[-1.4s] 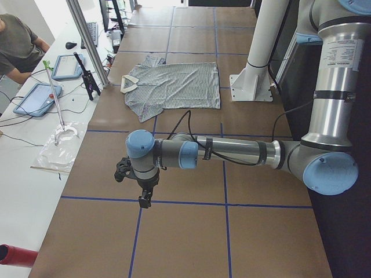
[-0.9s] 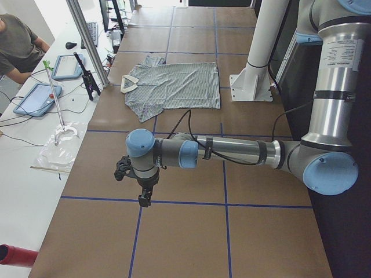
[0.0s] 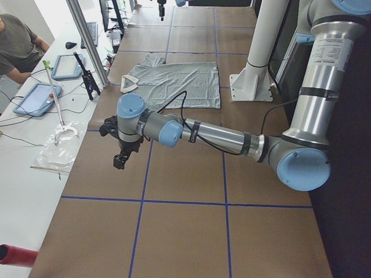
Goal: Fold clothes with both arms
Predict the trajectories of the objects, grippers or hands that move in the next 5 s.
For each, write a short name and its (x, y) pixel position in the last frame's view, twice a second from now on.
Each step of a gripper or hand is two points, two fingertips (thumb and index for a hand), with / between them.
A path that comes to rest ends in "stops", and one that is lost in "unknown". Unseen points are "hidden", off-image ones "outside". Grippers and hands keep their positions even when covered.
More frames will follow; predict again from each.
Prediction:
human hand on the left: (31, 74)/(28, 79) (31, 74)/(28, 79) (31, 74)/(28, 79) (31, 74)/(28, 79) (31, 74)/(28, 79) (31, 74)/(28, 79) (31, 74)/(28, 79) (31, 73)/(28, 78) (32, 69)/(32, 73) (34, 65)/(35, 68) (34, 59)/(37, 62)
robot's left gripper: (122, 167)/(135, 152) (119, 156)/(131, 142) (119, 151)/(130, 136) stops
robot's right gripper: (162, 23)/(161, 18) (147, 43)/(148, 38) (143, 56)/(144, 51) (145, 59)/(145, 53) (147, 59)/(147, 53) (147, 59)/(147, 56) (147, 58)/(147, 57) (146, 57)/(146, 57) (150, 65)/(150, 65) (145, 73)/(145, 72) (142, 71)/(142, 70)

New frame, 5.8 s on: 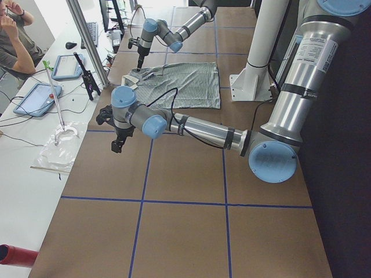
human hand on the left: (4, 20)/(5, 15) (30, 24)/(33, 22) (21, 23)/(24, 20) (10, 23)/(12, 17) stops
human hand on the right: (9, 7)/(5, 3) (30, 14)/(26, 10) (47, 24)/(48, 21) (60, 34)/(66, 32) stops
robot's left gripper: (120, 149)/(131, 135) (131, 128)/(136, 115) (141, 120)/(142, 108) (141, 123)/(141, 112) (141, 124)/(141, 113) (141, 124)/(141, 114) (141, 119)/(141, 118) (141, 113)/(141, 113) (144, 98)/(144, 98) (139, 88)/(139, 87) (140, 87)/(140, 84)
robot's right gripper: (138, 71)/(140, 64) (145, 56)/(147, 49) (158, 39)/(157, 32) (162, 36)/(160, 30) stops

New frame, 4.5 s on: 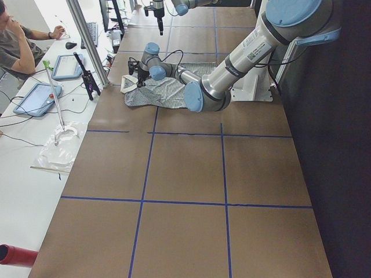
robot's left gripper: (139, 87)/(139, 87) (140, 87)/(140, 84) (145, 88)/(145, 77) (157, 90)/(158, 79) (165, 87)/(167, 75) stops
robot's right gripper: (162, 36)/(161, 30) (163, 36)/(161, 30) (166, 37)/(165, 31) (178, 47)/(178, 42) (198, 58)/(198, 53) (210, 66)/(211, 60) (214, 67)/(215, 61) stops

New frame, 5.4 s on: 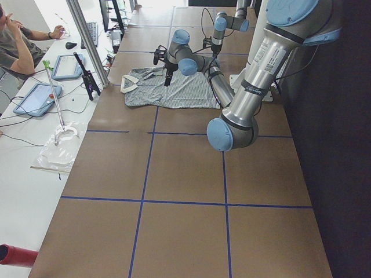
human hand on the left: (8, 20)/(12, 14) (5, 24)/(9, 18) (2, 27)/(5, 22) (25, 27)/(29, 24) (37, 26)/(41, 25) (35, 25)/(40, 25) (34, 25)/(39, 25) (34, 25)/(39, 26) (35, 26)/(41, 27) stops
human hand on the right: (60, 33)/(66, 31) (60, 33)/(66, 31) (60, 33)/(66, 31) (46, 26)/(50, 23) outside outside outside outside outside outside outside
robot's left gripper: (166, 86)/(168, 74) (166, 86)/(168, 74) (177, 92)/(177, 80) (204, 103)/(200, 93) (217, 109)/(211, 100) (220, 110)/(214, 101) (220, 111)/(214, 102) (219, 111)/(215, 103) (218, 109)/(216, 106) (218, 106)/(218, 106) (220, 100)/(219, 99)
robot's right gripper: (213, 66)/(214, 63) (214, 64)/(214, 64) (211, 62)/(211, 62) (210, 61)/(210, 61) (209, 61)/(209, 61) (209, 61)/(209, 61) (209, 61)/(209, 60) (208, 60)/(208, 60) stops

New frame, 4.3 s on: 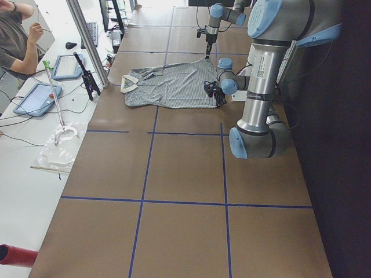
striped polo shirt: (172, 85) (174, 84) (176, 83) (178, 84) (179, 85) (178, 87) (167, 88) (166, 88) stops
human hand on the left: (36, 26)/(42, 28) (37, 26)/(42, 28) (37, 27)/(43, 28) (38, 27)/(44, 29) (38, 27)/(44, 29) (37, 27)/(43, 28) (31, 23)/(34, 19) (25, 21)/(29, 19) (19, 20)/(24, 19) (14, 20)/(19, 19) (9, 20)/(14, 19)
human hand on the right: outside outside outside outside outside outside (17, 10)/(13, 5) (25, 16)/(22, 12) (26, 18)/(23, 14) (22, 18)/(19, 14) (19, 18)/(15, 14)
robot's left gripper: (219, 108)/(217, 106) (218, 104)/(218, 103) (222, 95)/(222, 95) (231, 88)/(230, 88) (226, 88)/(226, 88) (198, 93)/(197, 92) (174, 97)/(174, 97) (152, 102)/(152, 102) (145, 107)/(145, 107) (144, 105)/(144, 104) (144, 103)/(144, 102)
robot's right gripper: (207, 59)/(207, 59) (208, 59)/(208, 58) (213, 55)/(213, 55) (223, 46)/(223, 46) (213, 49)/(213, 49) (181, 48)/(181, 48) (163, 53)/(163, 52) (150, 58)/(151, 58) (147, 60)/(147, 60) stops

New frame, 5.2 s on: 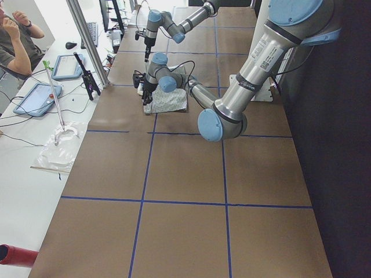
striped polo shirt: (164, 90) (164, 90) (164, 90) (164, 90) (164, 90) (164, 90) (164, 90) (168, 88) (184, 79) (193, 75) (198, 75)
human hand on the left: (7, 20)/(11, 20) (18, 44)/(19, 46) (28, 67)/(26, 72) (31, 74)/(28, 80) stops
human hand on the right: (17, 18)/(13, 14) (31, 30)/(31, 27) (45, 42)/(48, 41) (50, 45)/(54, 44) stops
robot's left gripper: (144, 105)/(144, 101) (146, 106)/(144, 95) (149, 99)/(147, 88) (151, 99)/(148, 88) (151, 101)/(149, 90) (152, 102)/(150, 91) (152, 102)/(150, 91) (152, 101)/(150, 90) (154, 101)/(152, 90) (160, 101)/(157, 90) (179, 94)/(175, 83)
robot's right gripper: (147, 62)/(147, 60) (152, 64)/(153, 58) (170, 67)/(171, 62) (179, 70)/(180, 64) (180, 70)/(182, 65) (181, 70)/(183, 65) (183, 69)/(183, 68) (188, 66)/(189, 66) (209, 60)/(209, 60) (225, 59)/(225, 57) (216, 55)/(216, 52)

